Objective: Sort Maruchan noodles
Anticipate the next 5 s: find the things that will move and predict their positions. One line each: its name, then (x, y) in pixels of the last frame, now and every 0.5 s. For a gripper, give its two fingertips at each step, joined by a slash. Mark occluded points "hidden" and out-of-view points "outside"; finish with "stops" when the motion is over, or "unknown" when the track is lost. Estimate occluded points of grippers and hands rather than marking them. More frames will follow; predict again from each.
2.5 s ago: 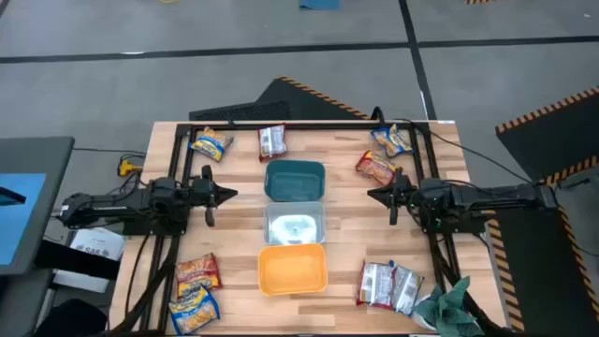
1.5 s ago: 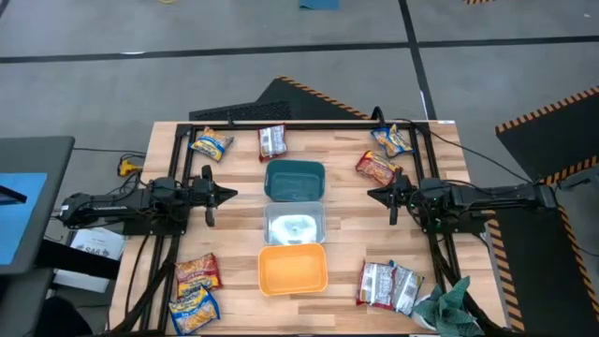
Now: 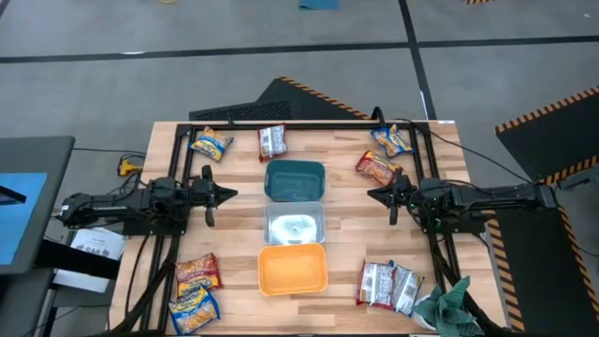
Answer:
robot's right gripper: (368, 194)/(368, 192) (368, 194)/(368, 192) (368, 194)/(368, 192) (368, 194)/(368, 192) (368, 194)/(368, 192) (368, 194)/(368, 192) (368, 194)/(368, 192) (370, 169)/(370, 166) (359, 160)/(368, 151) (377, 164)/(389, 159) (374, 171)/(386, 167)

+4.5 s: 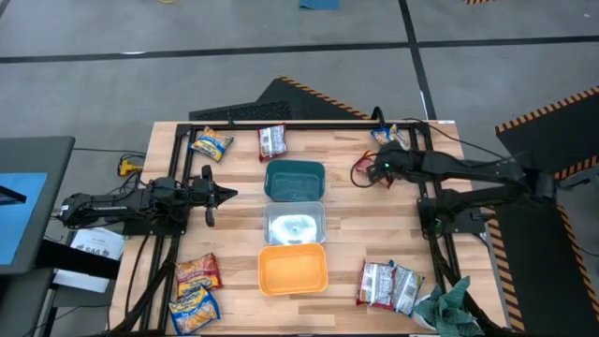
red and orange noodle packet: (377, 168) (377, 168) (370, 170) (353, 171) (317, 169) (301, 178) (303, 188) stops
robot's left gripper: (238, 193)/(238, 193) (238, 193)/(238, 193) (238, 193)/(238, 193) (238, 193)/(238, 193) (238, 193)/(238, 193) (238, 193)/(238, 193) (238, 193)/(238, 193) (238, 193)/(238, 193) (234, 186)/(234, 186) (238, 219)/(236, 225) (223, 260)/(222, 268)
robot's right gripper: (377, 164)/(389, 159) (374, 171)/(386, 167) (380, 173)/(381, 172) (352, 168)/(352, 167) (319, 169)/(320, 168) (304, 172)/(307, 169) (306, 169)/(310, 164) (342, 175)/(347, 169) stops

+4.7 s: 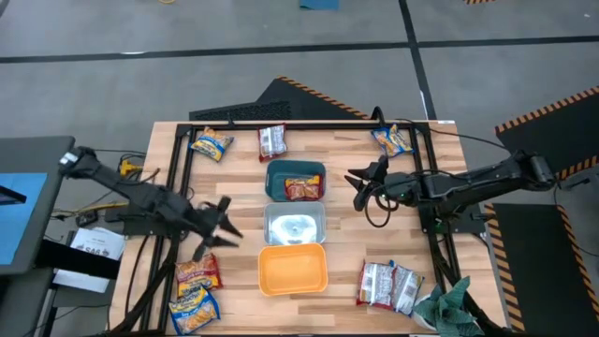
red and orange noodle packet: (198, 274) (198, 275) (198, 277) (202, 273) (205, 266) (206, 261) (208, 258) (211, 252) (220, 242) (240, 231) (240, 233)
robot's left gripper: (242, 241)/(238, 249) (214, 260)/(217, 267) (206, 265)/(210, 271) (213, 256)/(213, 257) (222, 239)/(222, 239) (212, 247)/(217, 256) (209, 249)/(216, 257) (213, 250)/(213, 250) (223, 225)/(223, 225) (229, 207)/(229, 208) (237, 221)/(242, 231)

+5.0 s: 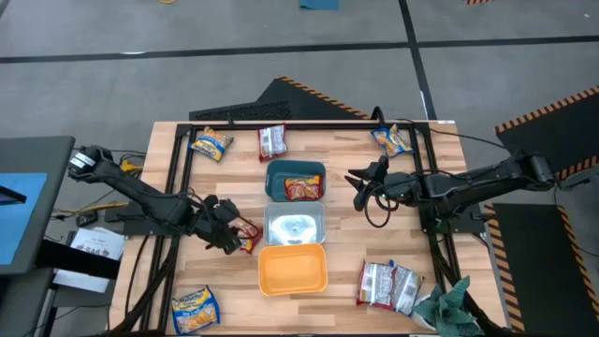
red and orange noodle packet: (240, 233) (238, 230) (236, 226) (235, 223) (239, 220) (238, 221) (238, 217) hidden hidden (263, 174) (274, 178)
robot's left gripper: (237, 221)/(242, 231) (237, 223)/(242, 233) (236, 228)/(236, 228) (233, 214)/(233, 214) (239, 206)/(239, 207) (250, 211)/(252, 221) (246, 212)/(248, 224) (238, 211)/(238, 211) (239, 187)/(239, 187) (276, 172)/(276, 172) (292, 177)/(292, 177)

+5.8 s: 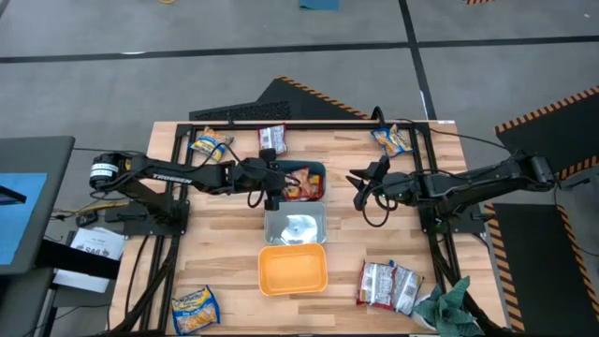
robot's left gripper: (291, 173)/(292, 181) (271, 174)/(273, 183) (257, 184)/(258, 192) stops
robot's right gripper: (346, 177)/(350, 171) (346, 177)/(350, 172) (347, 177)/(351, 172) (341, 199)/(342, 193) (378, 256)/(379, 249) (385, 270)/(388, 263) (384, 272)/(389, 265) (382, 279)/(392, 267) (383, 276)/(392, 264) (385, 277)/(394, 265) (385, 268)/(389, 264)

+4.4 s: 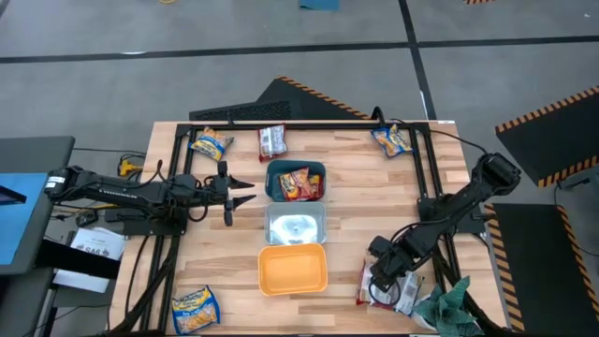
red and white noodle packet: (376, 285) (375, 280) (365, 262) (354, 244) (338, 227) (318, 221) (312, 222) stops
robot's left gripper: (255, 185)/(256, 194) (255, 185)/(256, 194) (255, 186)/(256, 194) (255, 186)/(256, 195) (253, 181)/(255, 190) (253, 181)/(255, 190) (254, 181)/(255, 190) (252, 175)/(255, 183) (257, 139)/(262, 143) (264, 139)/(270, 142) (264, 141)/(268, 143)
robot's right gripper: (384, 278)/(394, 266) (386, 272)/(391, 264) (375, 253)/(375, 253) (368, 236)/(368, 236) (348, 217)/(348, 217) (323, 208)/(323, 208) (313, 212)/(315, 208) (328, 199)/(334, 187) (328, 181)/(336, 171) (330, 187)/(336, 177) (329, 187)/(336, 177)

